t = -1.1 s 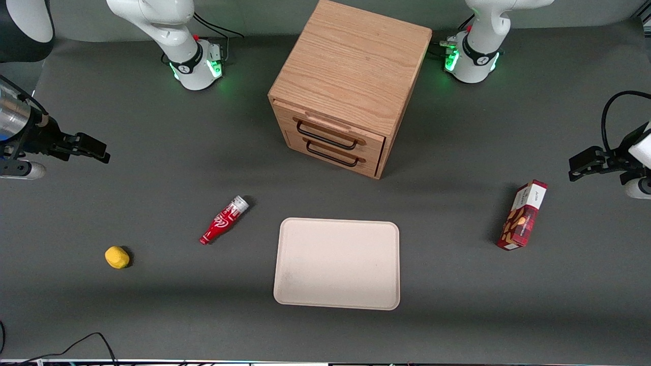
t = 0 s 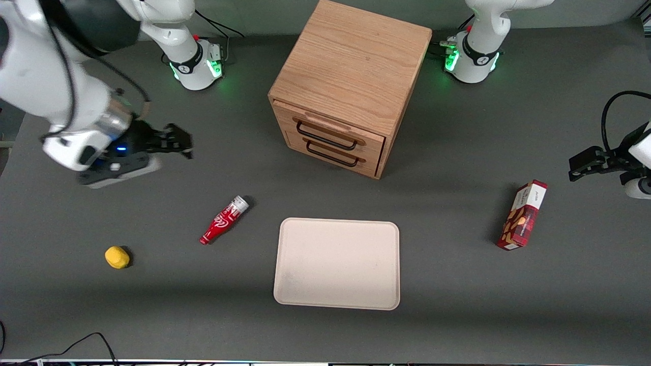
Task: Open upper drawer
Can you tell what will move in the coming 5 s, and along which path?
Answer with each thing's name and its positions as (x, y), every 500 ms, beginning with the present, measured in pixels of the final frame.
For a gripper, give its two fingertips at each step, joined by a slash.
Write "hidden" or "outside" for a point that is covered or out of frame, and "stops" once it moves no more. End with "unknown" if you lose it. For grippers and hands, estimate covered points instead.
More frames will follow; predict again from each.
wooden upper drawer with black handle: (347, 88) (347, 88) (347, 88) (347, 89) (345, 92) (342, 99) (333, 120) (321, 146) (314, 163) (310, 171) (310, 171)
left gripper: (192, 157)/(190, 139) (245, 149)/(242, 136) (298, 142)/(293, 132) (342, 137)/(336, 130) (337, 142)/(332, 135) (330, 150)/(326, 143) (314, 169)/(310, 161) (297, 192)/(290, 183) (287, 207)/(276, 197) (280, 216)/(268, 204) (264, 216)/(248, 201)

